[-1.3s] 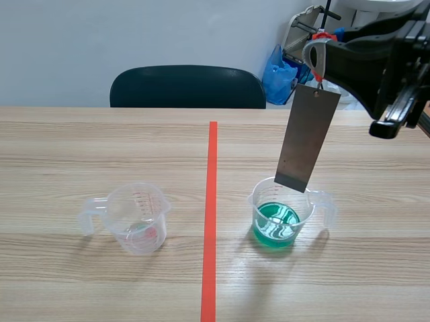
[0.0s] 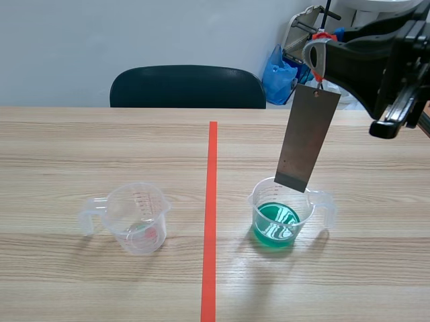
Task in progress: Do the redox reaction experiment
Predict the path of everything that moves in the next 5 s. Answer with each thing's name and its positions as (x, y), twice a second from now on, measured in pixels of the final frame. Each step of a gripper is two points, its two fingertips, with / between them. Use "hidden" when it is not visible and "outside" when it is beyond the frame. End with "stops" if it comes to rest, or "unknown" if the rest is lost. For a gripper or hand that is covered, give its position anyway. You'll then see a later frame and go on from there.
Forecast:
robot's left gripper: outside outside outside (53, 205)/(53, 205) (185, 163)/(185, 163) (226, 152)/(226, 152) (254, 151)/(254, 151) (254, 152)/(254, 152) (176, 172)/(176, 172) outside outside

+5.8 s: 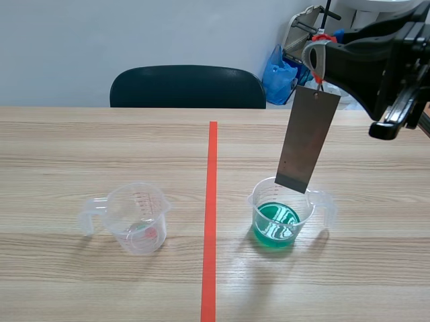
metal plate with red tape tab: (308, 131) (308, 131) (308, 131) (308, 131) (308, 131) (308, 131) (309, 131) (305, 130) (283, 122) (262, 113) (184, 110)
robot's right gripper: (316, 49)/(318, 48) (316, 49)/(318, 48) (316, 49)/(318, 48) (316, 49)/(318, 48) (316, 49)/(318, 48) (316, 49)/(318, 48) (316, 51)/(317, 50) (316, 51)/(317, 50) (314, 41)/(315, 40) (244, 30)/(245, 29) (150, 16)/(151, 15)

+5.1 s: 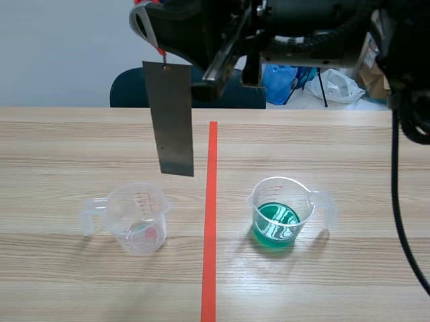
metal plate with red tape tab: (169, 109) (122, 125) (110, 141) (111, 142) (112, 144) (109, 141) (109, 138) (111, 138) stops
robot's right gripper: (134, 18)/(135, 17) (79, 39)/(80, 38) (65, 61)/(66, 60) (65, 61)/(67, 60) (66, 62)/(67, 61) (60, 58)/(62, 56) (69, 56)/(70, 55) stops

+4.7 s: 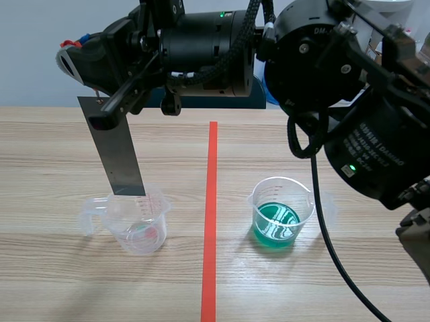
metal plate with red tape tab: (112, 137) (112, 137) (112, 137) (112, 137) (114, 138) (116, 146) (129, 183) (131, 186) (130, 190) (117, 201) (117, 202)
robot's right gripper: (71, 56)/(72, 55) (71, 56)/(72, 55) (71, 56)/(72, 55) (71, 56)/(72, 55) (72, 58)/(73, 57) (82, 84)/(83, 83) (103, 138)/(104, 136) (104, 139)/(105, 138) (91, 156)/(104, 137) (81, 180)/(118, 125) (81, 180)/(118, 126)

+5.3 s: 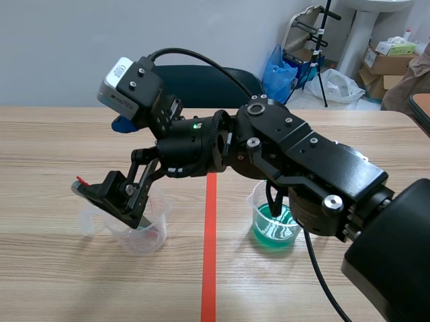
metal plate with red tape tab: (117, 202) (117, 202) (117, 202) (117, 202) (117, 202) (116, 204) (112, 213) (107, 223) (107, 225) (106, 227) (105, 229)
robot's right gripper: (81, 180)/(118, 126) (81, 180)/(118, 126) (81, 180)/(118, 126) (82, 181)/(119, 127) (82, 181)/(119, 127) (82, 181)/(119, 127) (82, 181)/(119, 127) (60, 212)/(95, 149) (24, 227)/(66, 151) (52, 212)/(97, 121) (172, 154)/(220, 90)

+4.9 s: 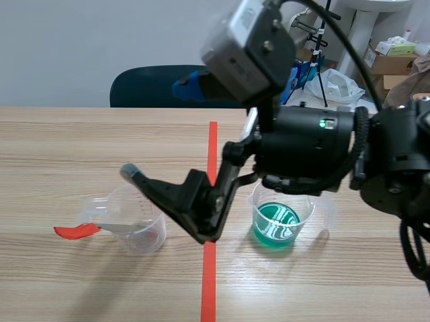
robot's right gripper: (149, 159)/(196, 90) (239, 151)/(293, 88) (267, 193)/(324, 122) (291, 195)/(351, 129) (294, 205)/(352, 140) stops

